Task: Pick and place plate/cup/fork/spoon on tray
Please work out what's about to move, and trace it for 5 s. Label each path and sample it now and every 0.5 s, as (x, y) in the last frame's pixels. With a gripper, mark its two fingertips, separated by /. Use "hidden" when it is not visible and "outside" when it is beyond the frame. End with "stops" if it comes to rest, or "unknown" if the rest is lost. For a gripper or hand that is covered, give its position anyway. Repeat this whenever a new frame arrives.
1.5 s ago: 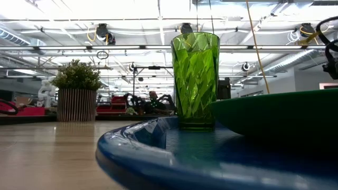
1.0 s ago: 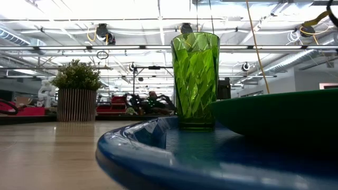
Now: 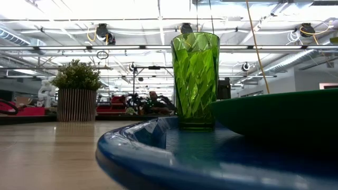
robot's right gripper: outside outside outside outside outside outside outside outside outside outside (303, 37)/(303, 37)

